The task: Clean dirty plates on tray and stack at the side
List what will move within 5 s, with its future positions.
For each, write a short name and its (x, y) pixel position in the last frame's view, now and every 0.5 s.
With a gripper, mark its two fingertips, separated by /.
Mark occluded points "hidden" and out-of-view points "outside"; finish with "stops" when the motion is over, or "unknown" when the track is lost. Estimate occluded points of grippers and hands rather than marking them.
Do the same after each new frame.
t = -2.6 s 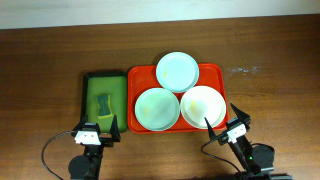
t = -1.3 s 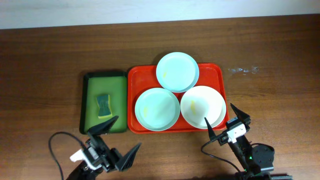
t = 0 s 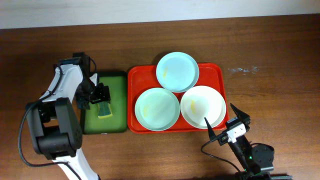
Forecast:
green and yellow sponge: (104, 106) (102, 109) (103, 107) (103, 107) (102, 107) (109, 105) (138, 104) (158, 105) (153, 111) stops
robot's left gripper: (91, 108)/(110, 103) (102, 111)/(103, 111) (102, 102)/(105, 101) (97, 108)/(109, 105) (101, 105)/(101, 105) (109, 103)/(109, 103) (138, 93)/(138, 93) (160, 110)/(160, 110) (150, 108)/(150, 108) stops
robot's right gripper: (208, 119)/(232, 106) (208, 119)/(232, 106) (208, 119)/(232, 106) (208, 119)/(232, 106) (208, 119)/(232, 106) (208, 119)/(232, 106) (208, 119)/(232, 106) (208, 119)/(232, 106) (218, 128)/(243, 100) (202, 93)/(226, 93) (174, 96)/(178, 95)

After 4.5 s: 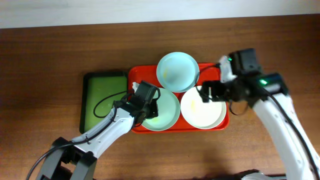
green and yellow sponge: (153, 111) (153, 111) (154, 110) (156, 111) (156, 110) (137, 102) (98, 96) stops
pale green plate: (157, 109) (157, 109) (158, 109) (158, 109) (158, 109) (158, 107) (157, 73) (210, 75) (253, 77) (255, 81) (255, 81)
light blue plate: (178, 72) (178, 72) (178, 71) (178, 71) (178, 71) (178, 71) (178, 71) (178, 71) (178, 71) (178, 71) (187, 69)
robot's left gripper: (150, 108)/(150, 108) (149, 109)/(149, 109) (154, 105)/(154, 105) (158, 110)/(158, 110) (159, 111)/(159, 111) (135, 100)/(135, 100) (96, 94)/(96, 94) stops
robot's right gripper: (202, 93)/(226, 93) (174, 96)/(178, 95) (178, 102)/(178, 102) (178, 102)/(178, 102) (178, 102)/(178, 102) (179, 99)/(179, 99) (167, 61)/(167, 61) (196, 73)/(196, 73) (279, 87)/(281, 89) (188, 69)/(201, 67) (205, 68)/(218, 68)

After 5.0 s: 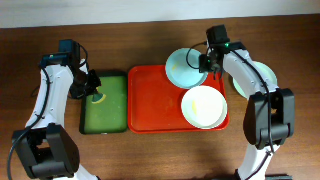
green and yellow sponge: (98, 96) (106, 95) (132, 97) (148, 103) (141, 104) (115, 101) (100, 99) (100, 100) (101, 101) (122, 104) (154, 105)
light blue plate: (187, 69) (174, 82) (156, 102) (158, 102) (156, 102) (158, 92) (178, 84) (210, 82) (242, 81) (255, 80) (255, 80)
white plate: (204, 107) (204, 107) (204, 107) (204, 107) (204, 107) (204, 107) (204, 107) (204, 107) (204, 107) (201, 107) (191, 107)
robot's left gripper: (96, 93)/(96, 93) (96, 92)/(96, 92) (131, 89)/(131, 89) (144, 104)/(144, 104) (151, 108)/(151, 108) (110, 94)/(110, 94) (97, 101)/(97, 101) (97, 101)/(97, 101) (98, 100)/(98, 100) (99, 100)/(99, 100) (158, 104)/(158, 104)
robot's right gripper: (205, 68)/(218, 68) (195, 74)/(195, 74) (180, 98)/(180, 98) (179, 98)/(179, 98) (179, 97)/(179, 97) (184, 84)/(185, 84) (183, 57)/(183, 56) (267, 84)/(267, 84) (228, 79)/(236, 80) (216, 108)/(224, 105) (212, 107)/(214, 107)

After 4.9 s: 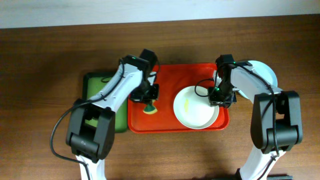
green and yellow sponge: (150, 106) (172, 100) (157, 102) (153, 103) (101, 96) (101, 97) (101, 96) (106, 97) (111, 99) stops
white plate: (196, 107) (173, 105) (170, 105) (169, 105) (180, 80) (195, 84) (240, 78) (254, 79) stops
robot's left gripper: (149, 103)/(149, 103) (173, 97)/(173, 97) (156, 99)/(156, 99) (149, 103)/(149, 103) (97, 93)/(97, 93) (97, 96)/(97, 96) (98, 94)/(98, 94) (102, 96)/(102, 96) (87, 88)/(113, 80) (77, 156)/(104, 152) (78, 156)/(105, 152)
robot's right gripper: (213, 106)/(218, 107) (194, 106)/(194, 106) (192, 105)/(192, 105) (191, 105)/(191, 105) (190, 69)/(190, 69) (222, 76)/(222, 76) (288, 87)/(288, 87) (278, 72)/(295, 91) (239, 105)/(269, 112) (252, 147)/(282, 152) (250, 137)/(279, 142)

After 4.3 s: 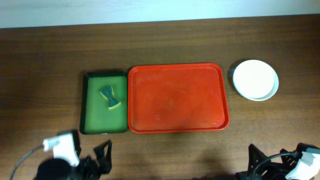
robot's left gripper: (81, 146)/(110, 141) (78, 156)/(104, 152) (78, 156)/(105, 152) (78, 156)/(105, 152) (78, 156)/(105, 152) (77, 130)/(107, 131) (79, 116)/(106, 114) (75, 117)/(103, 115) stops
robot's right gripper: (252, 147)/(282, 152) (252, 147)/(282, 152) (219, 111)/(243, 105) (217, 112)/(241, 107) (221, 110)/(247, 107) stops

